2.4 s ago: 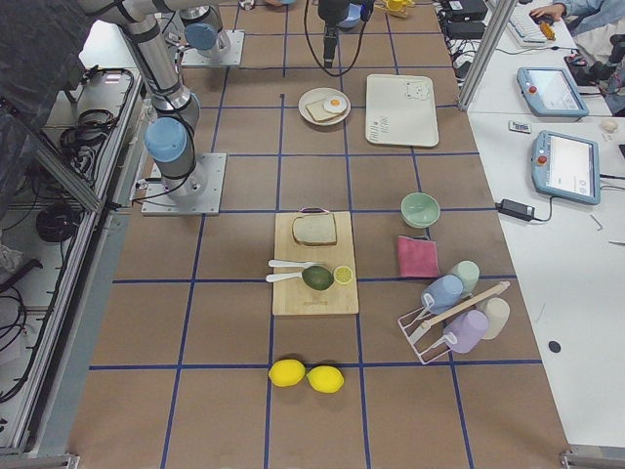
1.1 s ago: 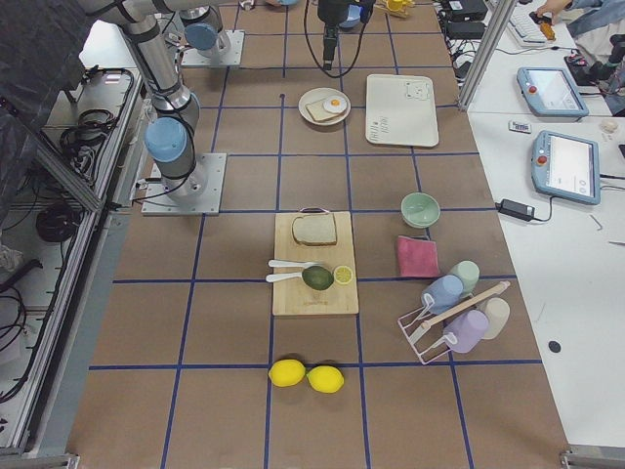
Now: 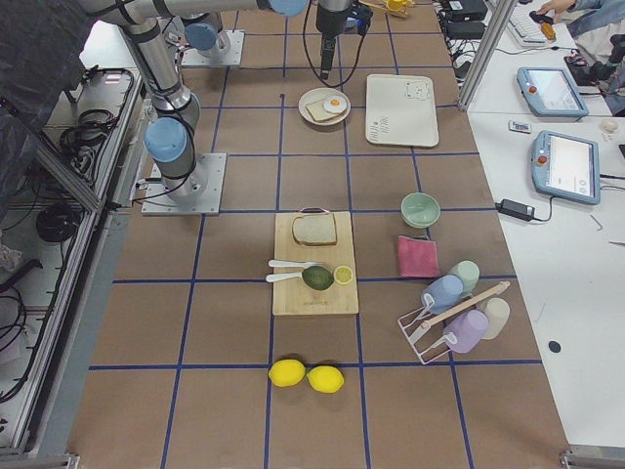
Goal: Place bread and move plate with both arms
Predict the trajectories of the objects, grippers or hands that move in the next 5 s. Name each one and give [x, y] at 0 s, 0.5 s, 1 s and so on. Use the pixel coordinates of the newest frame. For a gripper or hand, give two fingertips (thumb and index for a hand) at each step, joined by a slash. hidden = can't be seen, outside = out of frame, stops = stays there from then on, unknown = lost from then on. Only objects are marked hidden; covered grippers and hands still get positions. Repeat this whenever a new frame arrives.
person's hand: [547, 13]/[538, 13] [551, 12]/[542, 9] [554, 12]/[546, 8] [556, 12]/[549, 7] [557, 11]/[550, 6] stops
robot's right gripper: [325, 59]/[324, 79] [325, 68]/[324, 86] [324, 106]/[324, 119] [326, 176]/[329, 193] [324, 201]/[327, 218] [319, 209]/[321, 222] [315, 214]/[317, 226] [313, 220]/[314, 227] stops

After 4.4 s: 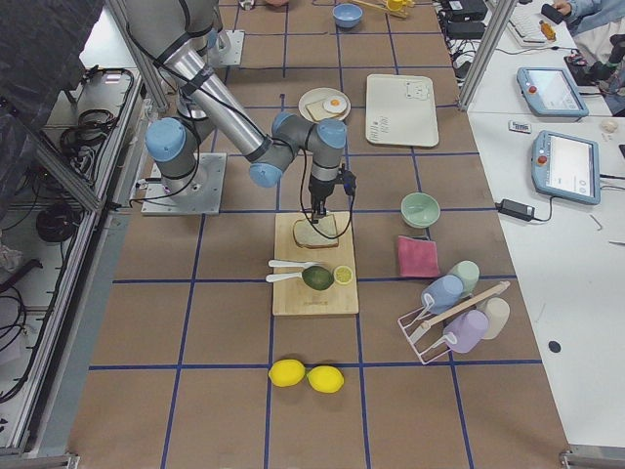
bread slice with brown crust: [315, 232] [317, 232] [320, 222] [327, 187] [334, 151] [336, 121] [332, 97] [329, 98] stops
robot's right gripper: [315, 221]/[315, 224] [315, 222]/[316, 223] [320, 220]/[320, 221] [327, 209]/[327, 210] [335, 157]/[335, 158] [336, 92]/[336, 92] [329, 79]/[329, 79] [327, 87]/[327, 88] [324, 85]/[324, 93] [337, 69]/[338, 85] [342, 58]/[345, 77]

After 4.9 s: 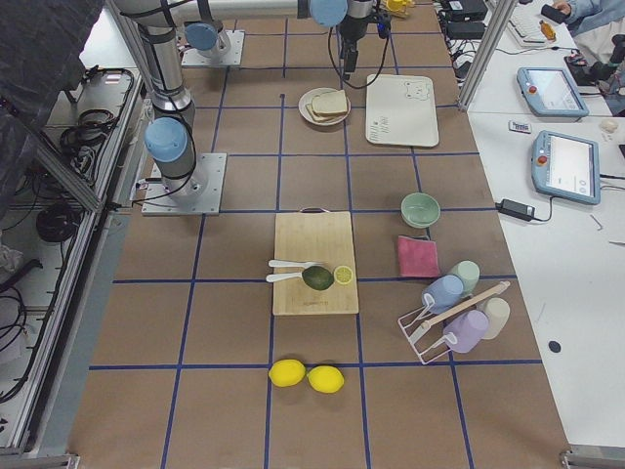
bread slice with brown crust: [329, 103] [329, 103] [329, 103] [329, 103] [329, 103] [330, 103] [331, 103] [335, 102] [338, 97] [356, 86] [378, 84]
round cream plate: [324, 107] [324, 107] [324, 107] [324, 107] [324, 107] [325, 107] [326, 107] [329, 106] [332, 99] [349, 88] [372, 85]
pale bread slice: [322, 110] [322, 110] [322, 110] [322, 110] [322, 110] [323, 111] [324, 111] [326, 110] [329, 104] [347, 92] [370, 90]
robot's left gripper: outside outside [339, 21]/[342, 33] [341, 55]/[343, 67] [333, 76]/[336, 87] [328, 82]/[330, 91] [324, 89]/[325, 93] [320, 93]/[320, 93] [329, 80]/[329, 80] [344, 70]/[344, 70] [370, 66]/[370, 67]

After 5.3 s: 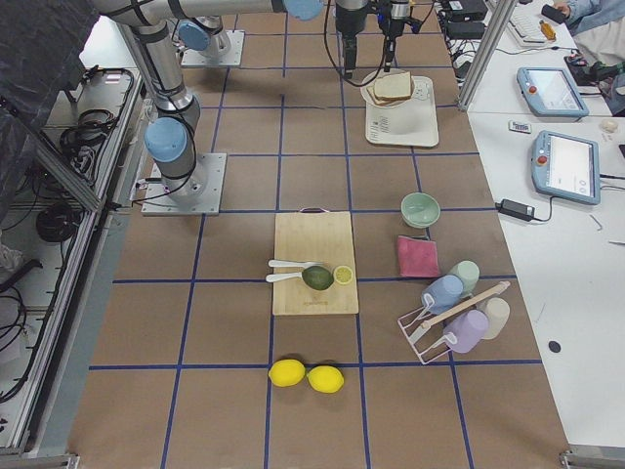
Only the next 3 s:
bread slice with brown crust: [393, 87] [401, 94] [406, 99] stops
round cream plate: [387, 88] [394, 98] [399, 106] stops
pale bread slice: [385, 93] [390, 102] [395, 110] stops
robot's left gripper: [386, 71]/[386, 72] [395, 82]/[395, 82] [395, 84]/[396, 85] [398, 59]/[400, 67] [385, 16]/[386, 29] outside/[367, 1] outside

